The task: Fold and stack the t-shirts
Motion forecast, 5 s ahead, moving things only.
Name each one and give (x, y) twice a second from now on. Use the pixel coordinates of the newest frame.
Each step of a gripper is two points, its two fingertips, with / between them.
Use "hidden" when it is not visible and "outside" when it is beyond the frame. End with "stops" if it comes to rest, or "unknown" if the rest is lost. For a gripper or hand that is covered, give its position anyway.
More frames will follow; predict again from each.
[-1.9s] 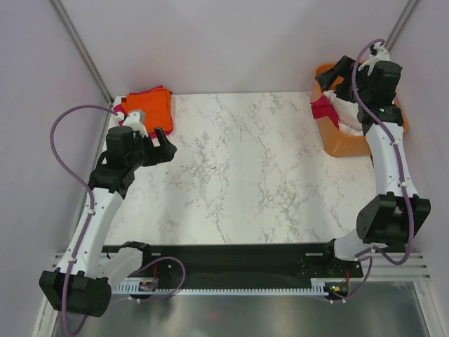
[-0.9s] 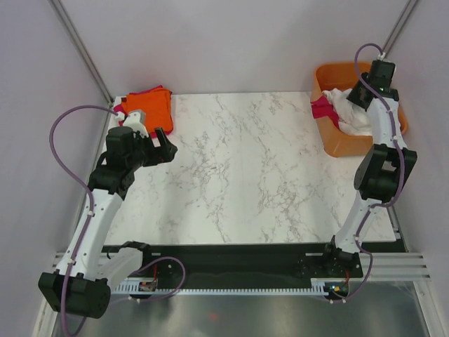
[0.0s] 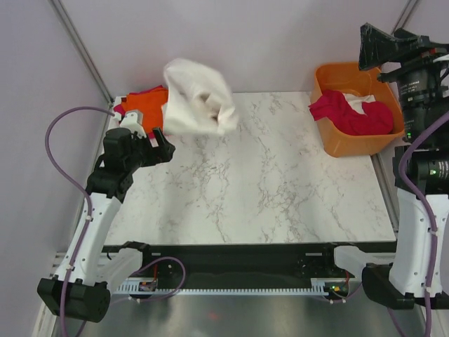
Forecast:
white t-shirt with red print: (198, 99) (185, 136) (184, 136) (184, 136) (184, 138) (184, 139) (184, 139) (184, 139) (242, 139) (252, 143) (247, 148)
robot's left gripper: (151, 150)/(173, 147) (153, 155)/(172, 149) (158, 194)/(173, 183) (163, 181)/(163, 181) (156, 192)/(156, 192) (156, 197)/(156, 197) (156, 197)/(156, 197) (157, 198)/(157, 198) (158, 194)/(158, 194) (161, 194)/(162, 194) (174, 194)/(182, 189)
robot's right gripper: (364, 23)/(394, 27) (251, 133)/(270, 135) (214, 158)/(231, 153) (198, 159)/(215, 152) (172, 184)/(185, 174) (176, 169)/(190, 156) (182, 155)/(198, 141) (196, 154)/(196, 154) (270, 138)/(289, 140) (256, 150)/(279, 149) (259, 170)/(278, 168)

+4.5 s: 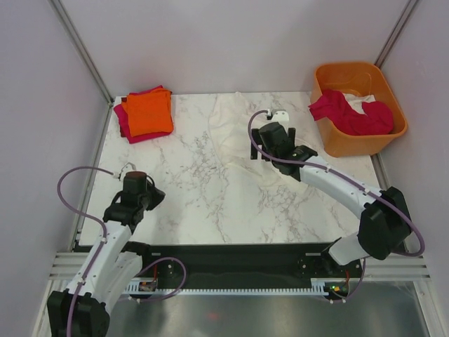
white t-shirt with red print: (253, 143) (246, 148) (240, 153) (208, 172) (200, 173) (201, 171) (201, 170) (210, 166) (218, 164) stops
robot's left gripper: (161, 194)/(163, 193) (175, 194)/(183, 189) (176, 191)/(183, 186) (163, 191)/(173, 183) (153, 200)/(163, 190) (155, 210)/(164, 199) (161, 205)/(161, 205) (152, 206)/(166, 190) (164, 220)/(175, 210) (172, 211)/(172, 211) (160, 218)/(178, 202)
robot's right gripper: (256, 149)/(280, 149) (259, 170)/(276, 169) (234, 179)/(234, 179) (183, 150)/(198, 144) (194, 200)/(210, 188) (193, 190)/(205, 180) (204, 181)/(204, 181) (274, 154)/(274, 154) (292, 160)/(292, 160) stops

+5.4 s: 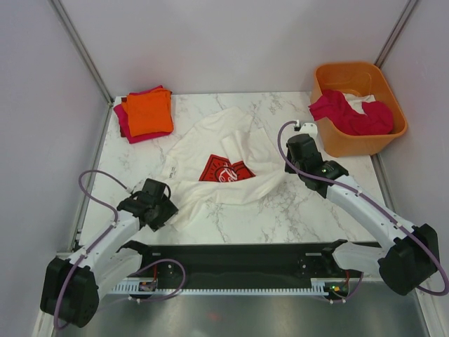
white t-shirt with red print: (220, 164) (223, 155) (232, 146) (229, 178) (230, 190) (227, 177) (226, 172) stops
robot's left gripper: (163, 223)/(176, 212) (168, 190)/(168, 190) (131, 139)/(131, 139) (72, 139)/(72, 139) (178, 103)/(178, 103) (159, 98)/(178, 91) (150, 145)/(170, 135) (169, 184)/(185, 172) (165, 202)/(179, 188) (163, 219)/(178, 204) (165, 180)/(182, 165)
robot's right gripper: (290, 160)/(290, 160) (290, 156)/(290, 156) (319, 110)/(319, 110) (383, 121)/(383, 121) (272, 109)/(297, 112) (283, 101)/(308, 105) (273, 159)/(296, 161) (277, 176)/(298, 182) (287, 169)/(306, 178) (292, 171)/(312, 179) (242, 139)/(263, 140)

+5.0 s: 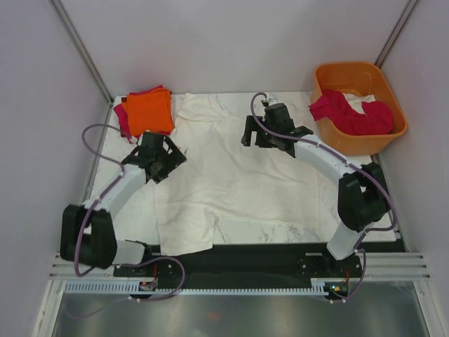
robot's left gripper: (167, 174)/(184, 160) (171, 161)/(187, 148) (162, 179)/(177, 164) (156, 163)/(172, 147) (177, 213)/(197, 203) (169, 240)/(191, 227) (162, 244)/(181, 226) (176, 244)/(182, 238) (179, 238)/(179, 238) (184, 221)/(184, 221) (189, 215)/(189, 215)
robot's right gripper: (243, 141)/(264, 142) (270, 142)/(289, 146) (267, 139)/(286, 142) (268, 137)/(288, 140) (261, 165)/(284, 166) (258, 175)/(280, 174) (252, 179)/(273, 177) (254, 178)/(274, 177) (285, 174)/(307, 181) (310, 189)/(329, 206) (310, 216)/(319, 226)

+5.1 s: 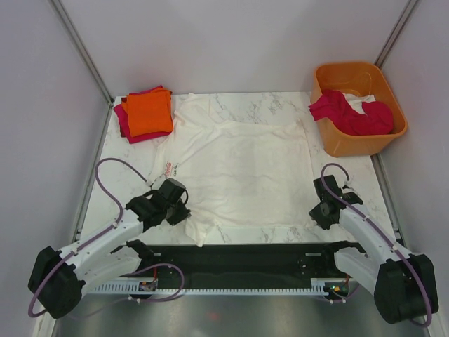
white t-shirt with red print: (229, 171) (231, 166) (230, 151) (230, 149) (230, 149) (230, 149) (230, 149) (230, 149) (233, 155) (233, 166) (233, 166)
robot's left gripper: (189, 214)/(189, 214) (188, 211)/(188, 211) (190, 164)/(190, 164) (190, 146)/(201, 141) (158, 147)/(178, 136) (155, 187)/(173, 174) (153, 186)/(169, 173) (160, 179)/(160, 178) (161, 186)/(161, 186) (159, 193)/(163, 189) (157, 193)/(168, 180)
robot's right gripper: (312, 218)/(318, 224) (318, 200)/(318, 200) (312, 161)/(312, 161) (300, 141)/(313, 149) (289, 138)/(310, 147) (293, 166)/(313, 177) (296, 169)/(314, 181) (307, 180)/(307, 180) (310, 186)/(310, 186) (313, 186)/(324, 196) (253, 163)/(270, 168)

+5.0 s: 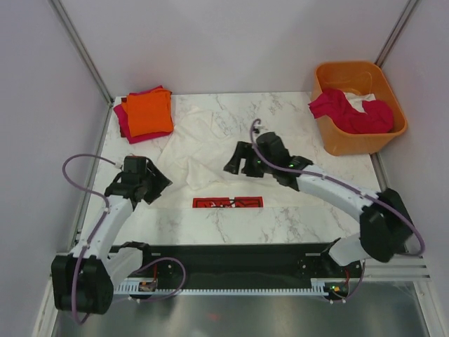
white t-shirt with red print: (233, 166) (233, 166) (233, 166) (233, 166) (233, 166) (233, 166) (233, 166) (233, 166) (233, 166) (234, 169) (236, 176)
robot's left gripper: (160, 193)/(170, 182) (162, 194)/(171, 186) (161, 194)/(170, 186) (162, 195)/(170, 187) (162, 195)/(170, 187) (162, 195)/(170, 187) (162, 192)/(170, 185) (162, 186)/(170, 179) (162, 193)/(172, 184) (164, 197)/(173, 186) (165, 214)/(173, 203)
robot's right gripper: (226, 168)/(242, 170) (191, 184)/(206, 185) (185, 192)/(201, 192) (189, 187)/(202, 183) (196, 181)/(197, 181) (199, 153)/(217, 147) (206, 146)/(227, 141) (207, 171)/(224, 167) (284, 171)/(301, 177) (290, 185)/(305, 196) (299, 196)/(315, 211)

